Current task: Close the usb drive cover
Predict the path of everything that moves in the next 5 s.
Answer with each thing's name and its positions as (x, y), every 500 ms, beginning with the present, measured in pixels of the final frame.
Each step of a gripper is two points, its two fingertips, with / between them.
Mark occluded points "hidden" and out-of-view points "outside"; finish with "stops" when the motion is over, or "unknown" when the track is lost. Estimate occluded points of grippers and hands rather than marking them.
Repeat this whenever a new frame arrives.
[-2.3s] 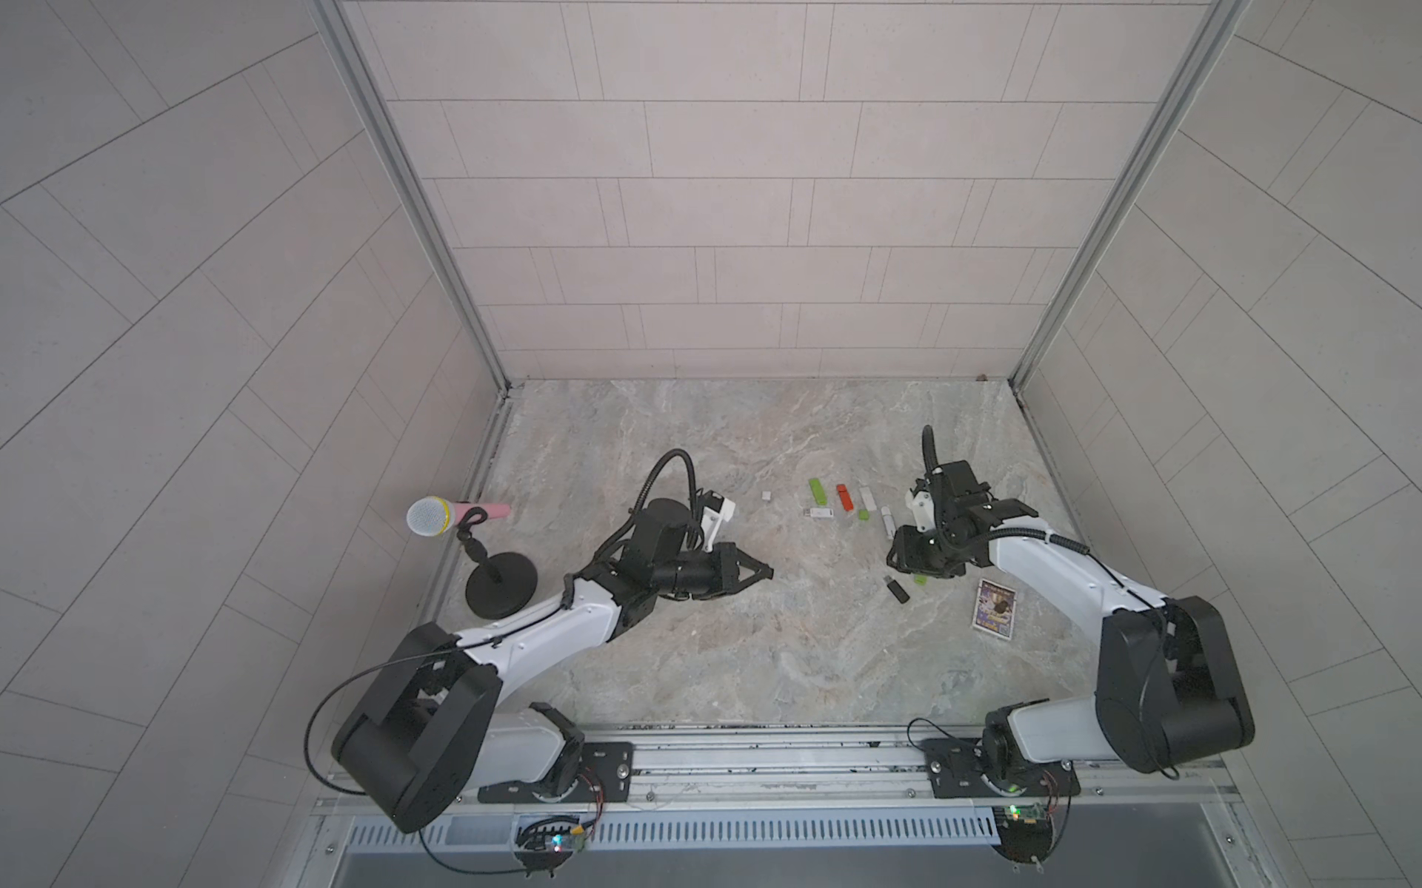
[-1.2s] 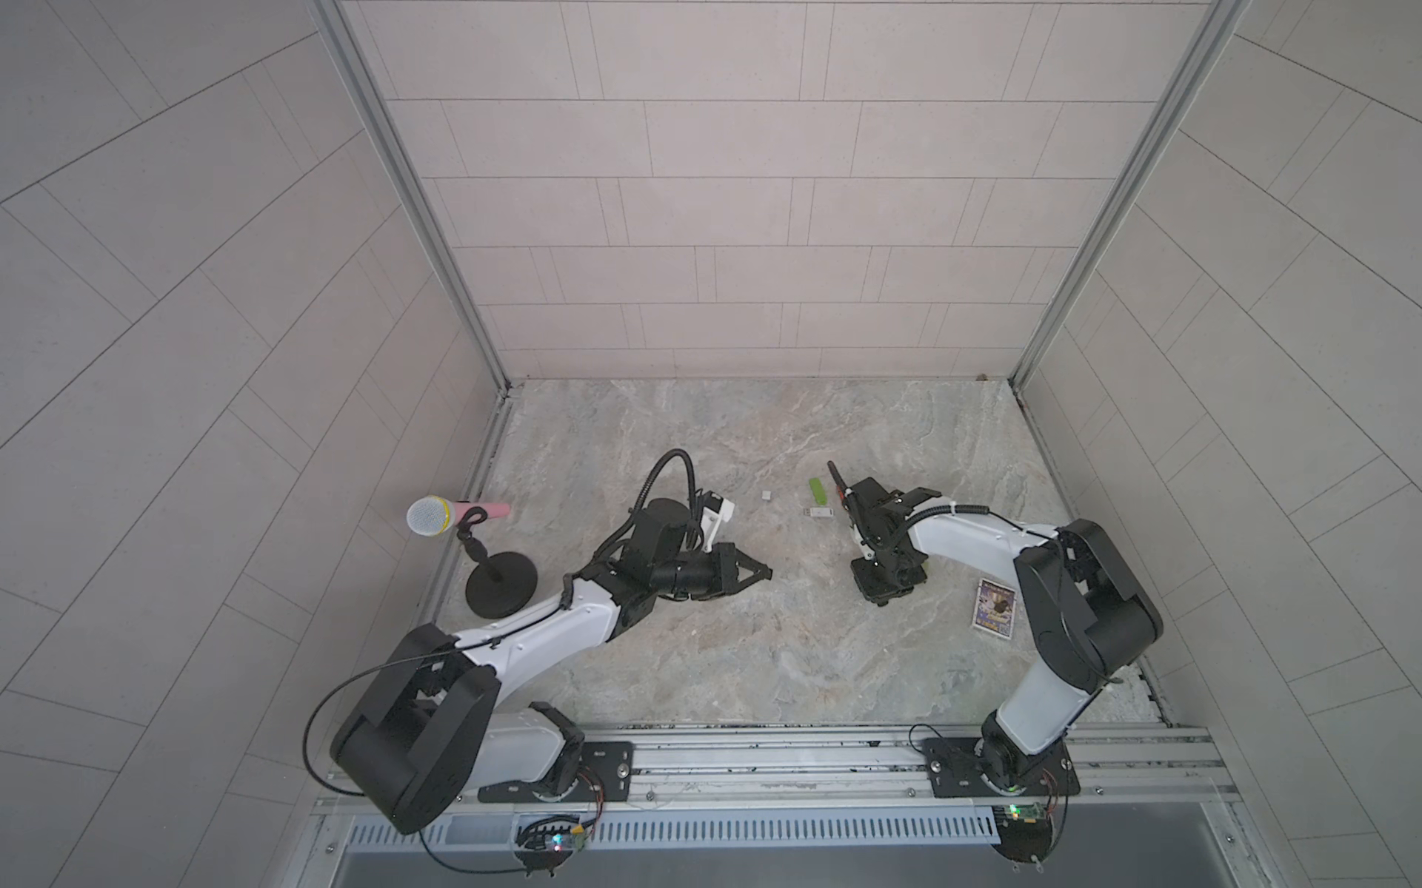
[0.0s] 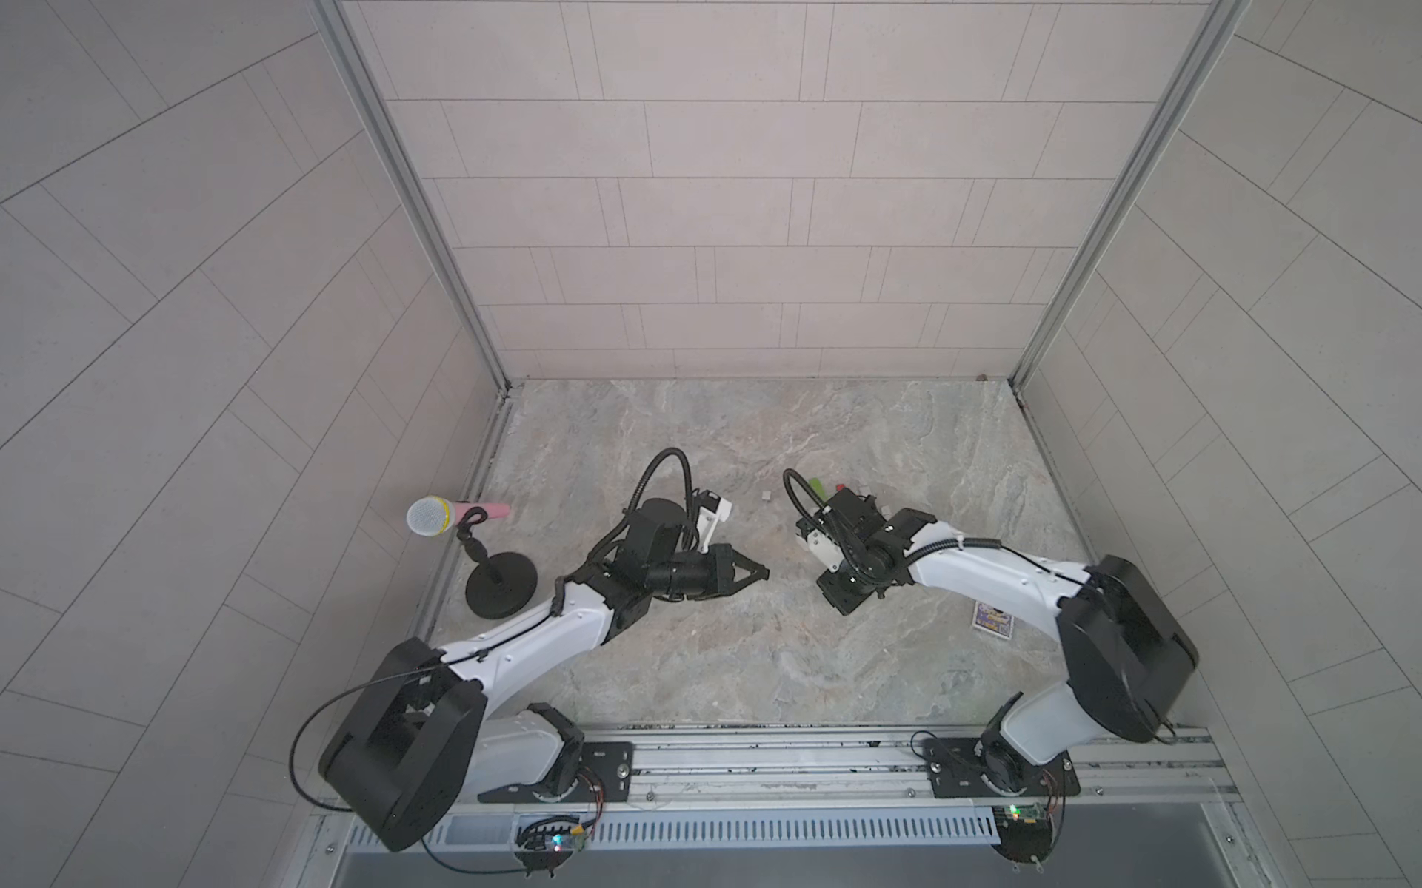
right gripper: (833, 604)/(842, 602) (811, 599)/(815, 593) (799, 599)/(803, 593) (790, 599)/(795, 592) (788, 598)/(793, 591) (787, 597)/(791, 591) (788, 595)/(792, 588) (789, 593)/(793, 586) (787, 587)/(791, 580) (789, 580)/(793, 573) (800, 582)/(804, 575)

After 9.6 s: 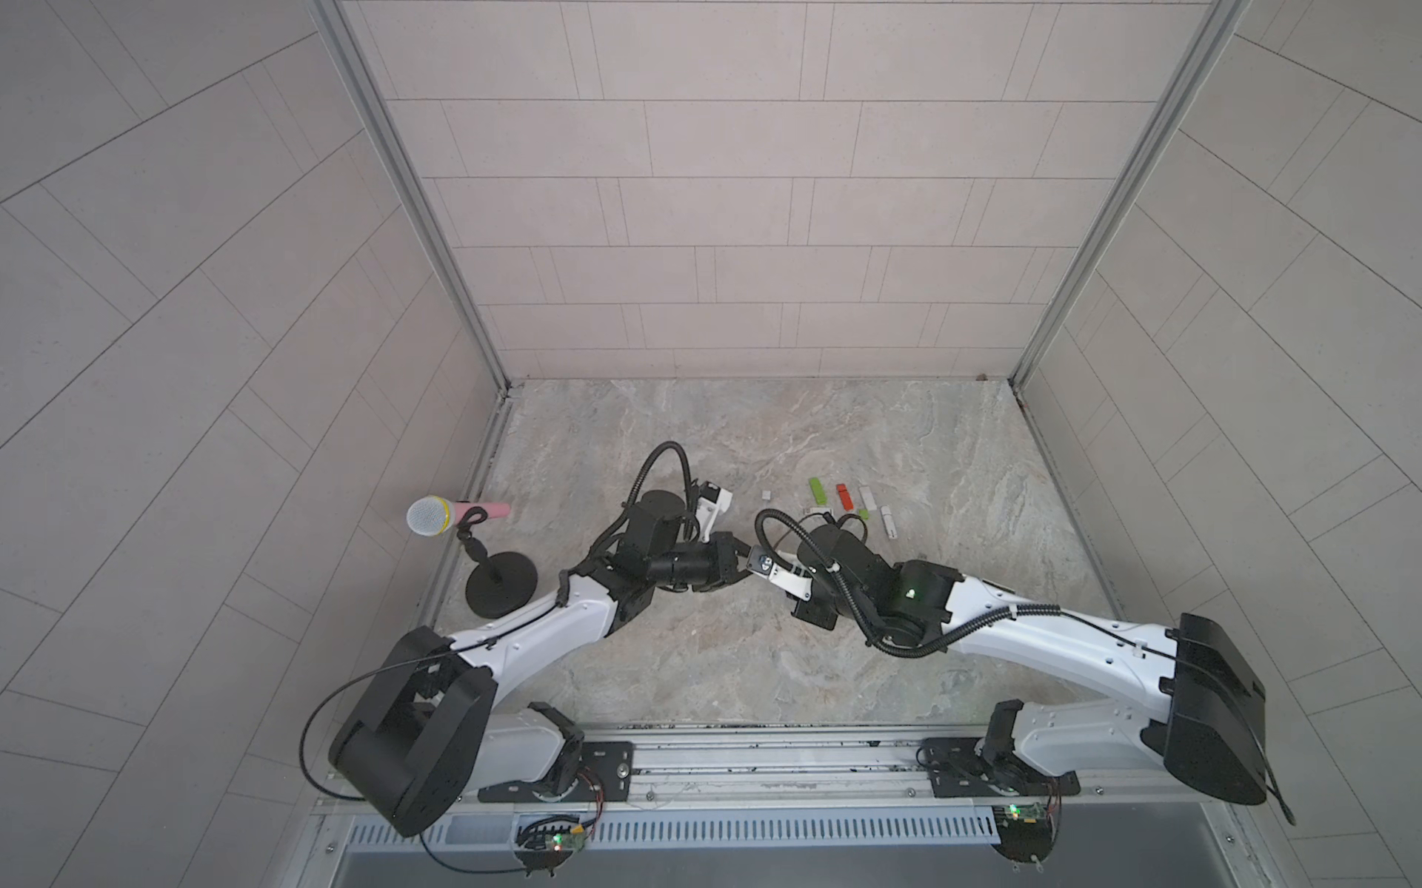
right gripper: (784, 591)/(789, 584) (791, 582)/(795, 575) (785, 572)/(789, 565) (777, 565)/(781, 558) (766, 563)/(770, 557) stops

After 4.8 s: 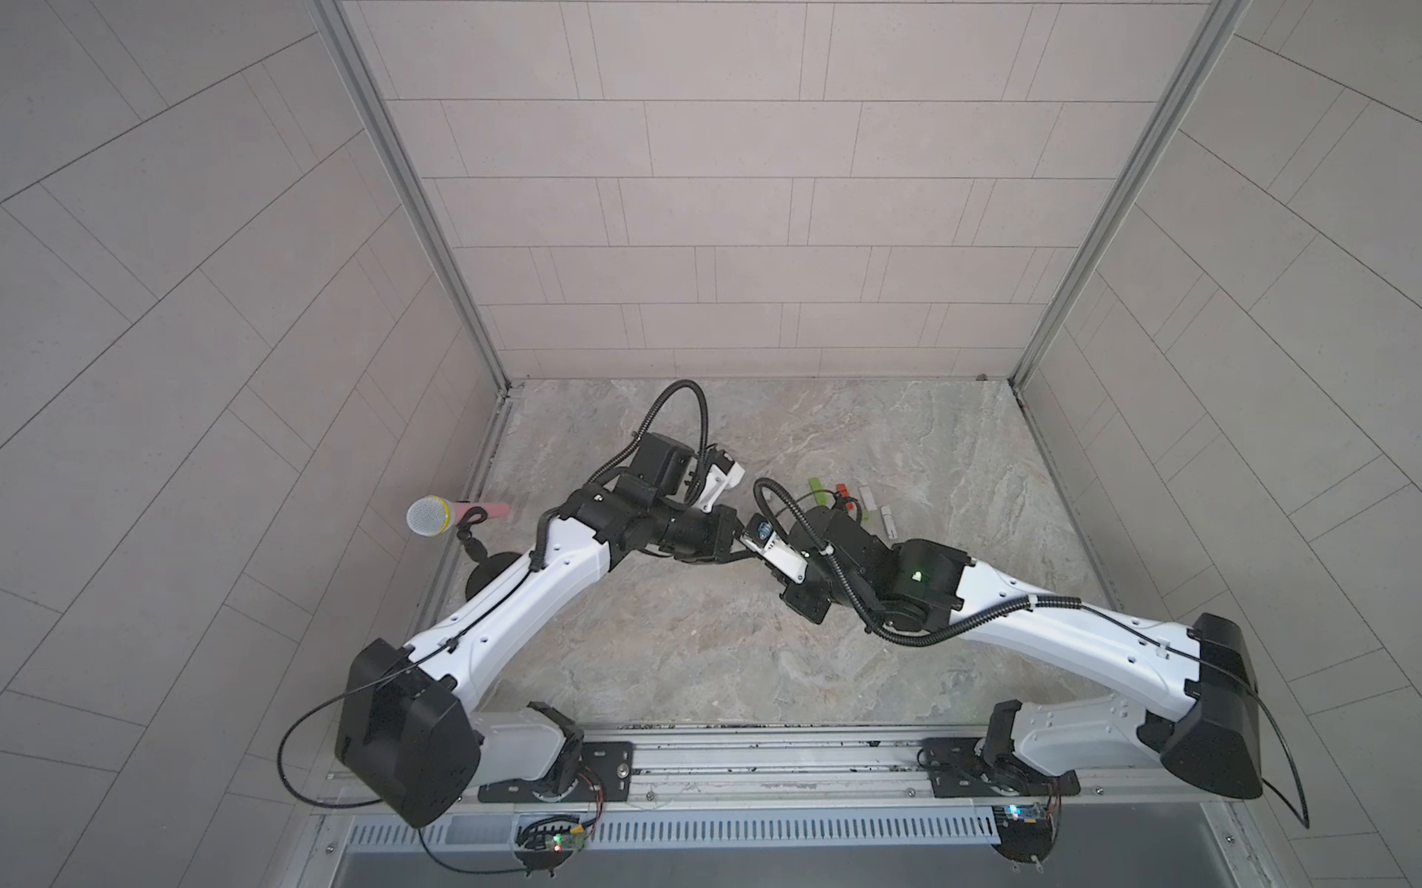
left gripper: (762, 553)/(760, 557) (764, 554)/(762, 559) (764, 554)/(762, 558) (766, 550)/(764, 555) (768, 545)/(768, 549) (719, 534)/(719, 543) (702, 538)/(702, 547) stops
right gripper: (764, 566)/(769, 559) (766, 564)/(770, 558) (765, 562)/(770, 555) (769, 558)/(773, 551) (779, 553)/(783, 547) (761, 560)/(767, 554) (733, 558)/(743, 551) (735, 541)/(747, 536) (757, 490)/(773, 487) stops

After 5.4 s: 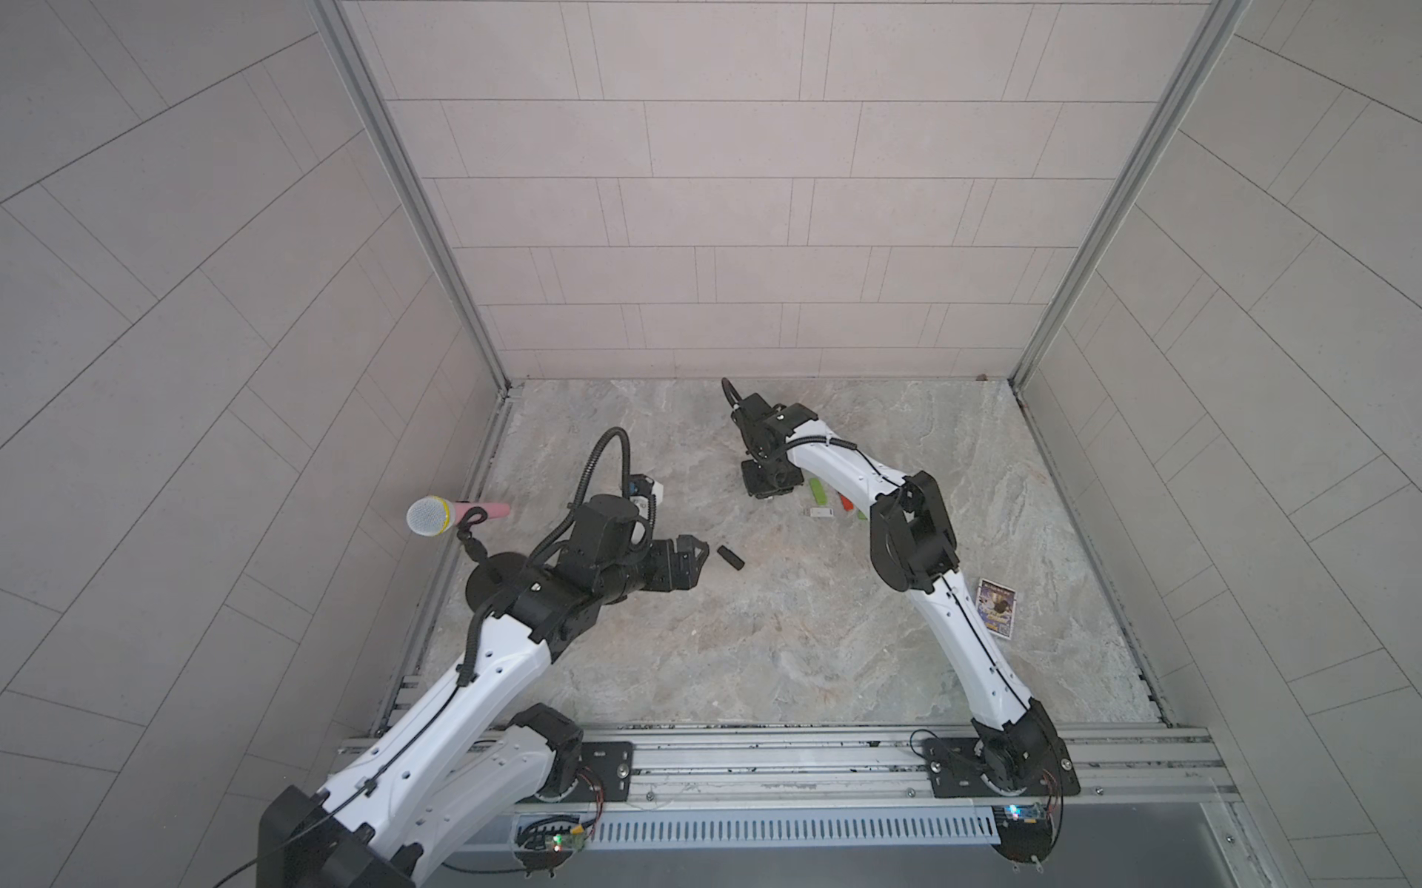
left gripper: (709, 546)/(709, 555) (709, 548)/(709, 557) (713, 555)/(713, 562) (718, 551)/(718, 557) (718, 551)/(718, 558) (711, 550)/(711, 559) (702, 549)/(702, 558) (699, 548)/(699, 557) (703, 550)/(703, 559) (736, 559)/(736, 565) (773, 574)/(773, 579)
right gripper: (760, 497)/(771, 493) (769, 526)/(778, 524) (800, 593)/(809, 591) (792, 594)/(801, 592) (794, 595)/(802, 593) (806, 591)/(813, 589) (803, 594)/(810, 592) (802, 595)/(809, 593) (804, 597)/(810, 594) (799, 597)/(802, 591) (792, 590)/(795, 583)

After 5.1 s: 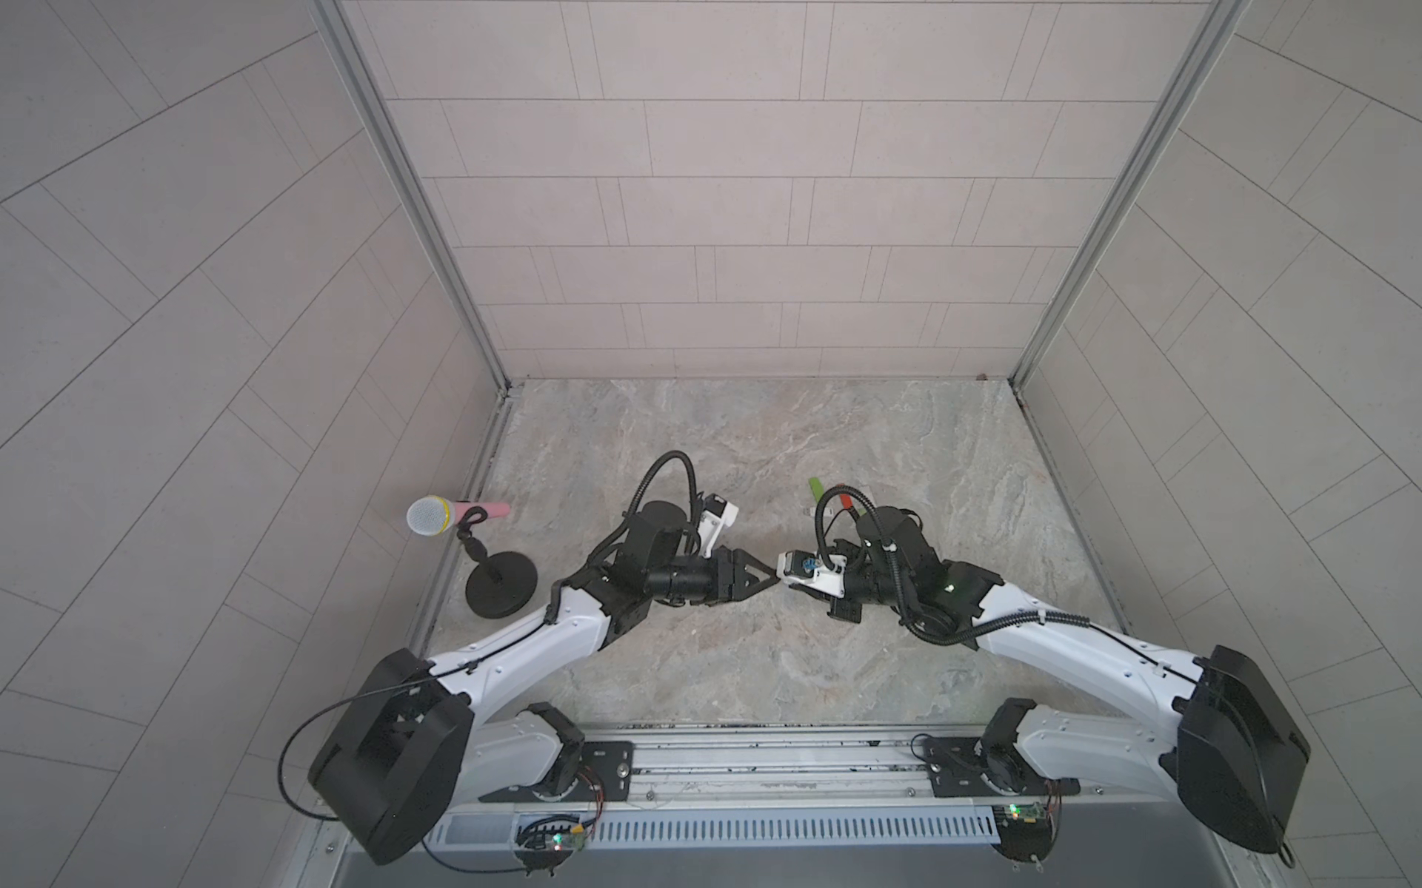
left gripper: (780, 577)/(780, 582) (785, 575)/(785, 580) (775, 563)/(775, 568) (760, 548)/(760, 554) (746, 540)/(746, 547) (738, 546)/(738, 553) (738, 553)/(738, 559) stops
right gripper: (791, 588)/(793, 582) (785, 586)/(788, 580) (794, 564)/(798, 557) (806, 536)/(812, 529) (817, 520)/(823, 515) (820, 520)/(827, 515) (817, 518)/(823, 514) (813, 523)/(820, 519) (807, 533)/(813, 528) (796, 530)/(803, 525) (789, 517)/(795, 513)

